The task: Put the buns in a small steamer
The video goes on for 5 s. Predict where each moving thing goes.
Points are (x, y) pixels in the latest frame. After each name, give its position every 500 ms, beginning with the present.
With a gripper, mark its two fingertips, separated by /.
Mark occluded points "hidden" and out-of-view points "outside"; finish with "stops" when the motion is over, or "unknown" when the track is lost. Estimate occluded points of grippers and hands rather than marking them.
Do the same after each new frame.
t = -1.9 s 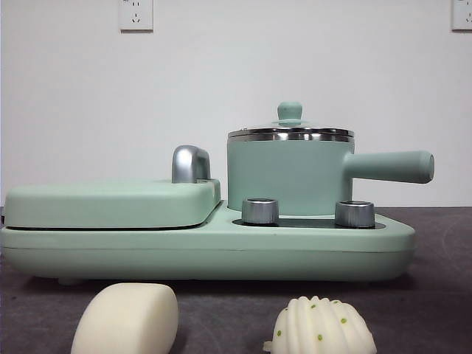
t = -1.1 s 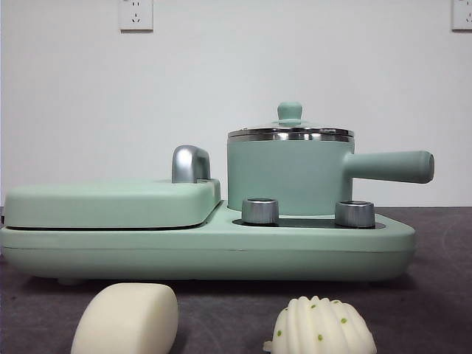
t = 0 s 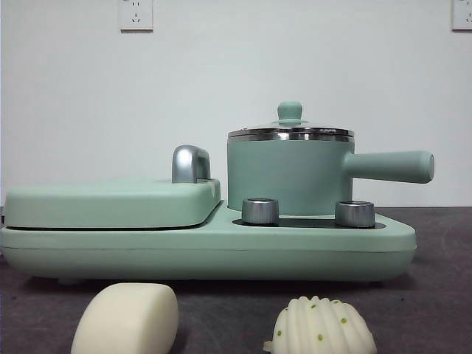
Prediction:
glass pot lid with green knob: (291, 125) (291, 125) (291, 125) (291, 125) (291, 125) (291, 125) (291, 125) (291, 125) (291, 125) (291, 124) (276, 93)
left gripper: outside outside (96, 7)/(102, 3) (106, 8)/(119, 1) (183, 39)/(202, 16) (247, 82)/(271, 70) (280, 107)/(304, 99) (287, 114)/(309, 107) (293, 116)/(309, 112) (296, 117)/(309, 115) (281, 80)/(293, 76)
right gripper: outside outside (401, 4)/(407, 12) (397, 5)/(417, 21) (398, 8)/(419, 23) (400, 11)/(421, 25) stops

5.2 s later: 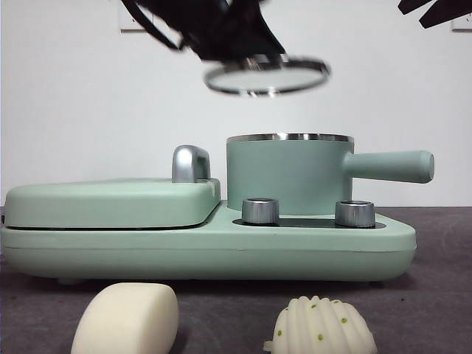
glass pot lid with green knob: (267, 74) (185, 46) (128, 37) (91, 35) (85, 34) stops
smooth white steamed bun: (125, 323) (125, 323) (125, 323) (125, 323) (125, 323) (125, 323) (131, 324) (177, 163) (268, 60) (294, 73) hidden
left gripper: (271, 58)/(284, 53) (189, 20)/(201, 17) (135, 11)/(149, 8) (102, 11)/(116, 7) stops
right gripper: (401, 12)/(423, 26) (386, 4)/(411, 26) (309, 25)/(328, 52) (185, 121)/(226, 133) (106, 242)/(163, 228) (98, 333)/(147, 319) (106, 353)/(147, 336) (149, 164)/(215, 168) (245, 53)/(298, 65) (276, 69)/(316, 76) (272, 122)/(307, 125)

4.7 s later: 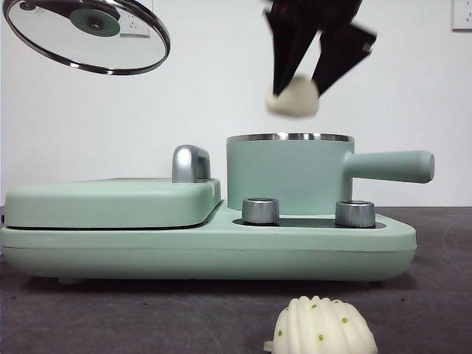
ridged bun with green specks: (322, 330) (322, 330) (322, 330) (322, 330) (322, 330) (322, 330) (322, 330) (322, 328) (333, 295) (374, 122) (348, 30)
right gripper: (276, 95)/(312, 99) (270, 139)/(303, 142) (263, 172)/(294, 174) (267, 135)/(303, 144) (300, 102)/(339, 116) (319, 166)/(355, 165) (310, 269)/(351, 242) (320, 353)/(353, 334) (336, 333)/(368, 303) (364, 142)/(405, 145) (329, 37)/(370, 55)

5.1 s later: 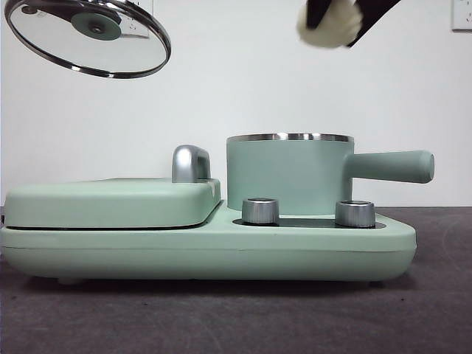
glass pot lid with green knob: (88, 35) (88, 35) (88, 35) (88, 35) (88, 35) (89, 36) (94, 37) (158, 51) (236, 80) (281, 103) (292, 112)
ridged bun with green specks: (330, 22) (313, 74) hidden hidden hidden hidden hidden hidden hidden hidden hidden
left gripper: (100, 14)/(114, 10) (100, 14)/(114, 10) (100, 14)/(114, 10) (100, 14)/(114, 10) (100, 14)/(114, 10) (101, 14)/(115, 11) (106, 16)/(121, 12) (166, 29)/(180, 26) (242, 63)/(255, 60) (287, 88)/(299, 85) (297, 100)/(310, 97)
right gripper: (310, 28)/(349, 46) (298, 100)/(330, 108) (297, 153)/(326, 157) (286, 149)/(321, 153) (275, 60)/(317, 71) (304, 15)/(347, 31) (372, 58)/(414, 71) (411, 20)/(453, 42) (420, 9)/(464, 33) (422, 11)/(467, 35) (430, 21)/(471, 40)

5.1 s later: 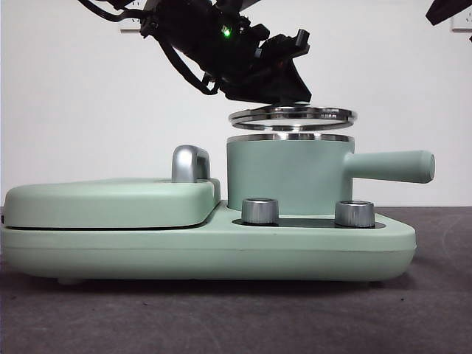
glass pot lid with green knob: (293, 113) (292, 120) (291, 123) stops
left gripper: (298, 102)/(310, 98) (299, 111)/(311, 107) (296, 116)/(309, 112) (295, 117)/(307, 113) (296, 118)/(308, 114) (296, 118)/(309, 115) (297, 118)/(309, 115) (298, 120)/(311, 116) (296, 121)/(310, 117) (295, 121)/(308, 117) (285, 119)/(307, 116)
right gripper: (431, 23)/(471, 41) (431, 23)/(471, 41) (433, 25)/(471, 43) (434, 26)/(471, 44) (434, 26)/(471, 44) (434, 26)/(471, 44) (435, 27)/(471, 46) (441, 34)/(471, 54) stops

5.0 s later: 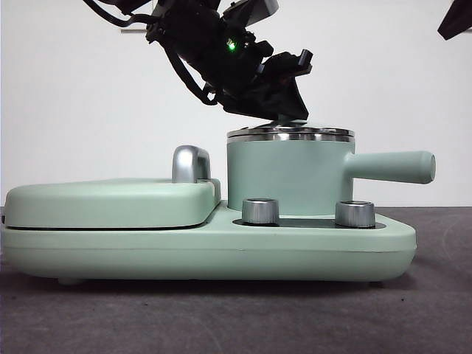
left gripper: (286, 119)/(308, 117) (258, 101)/(291, 96) (195, 42)/(230, 22) (114, 40)/(151, 16) (50, 67)/(89, 43) (30, 75)/(50, 61) (35, 71)/(41, 64) outside outside outside outside
right gripper: (442, 37)/(471, 57) (442, 37)/(471, 57) (438, 33)/(471, 55) (385, 40)/(427, 67) (349, 39)/(391, 67) (343, 38)/(363, 54) (347, 36)/(353, 44) stops

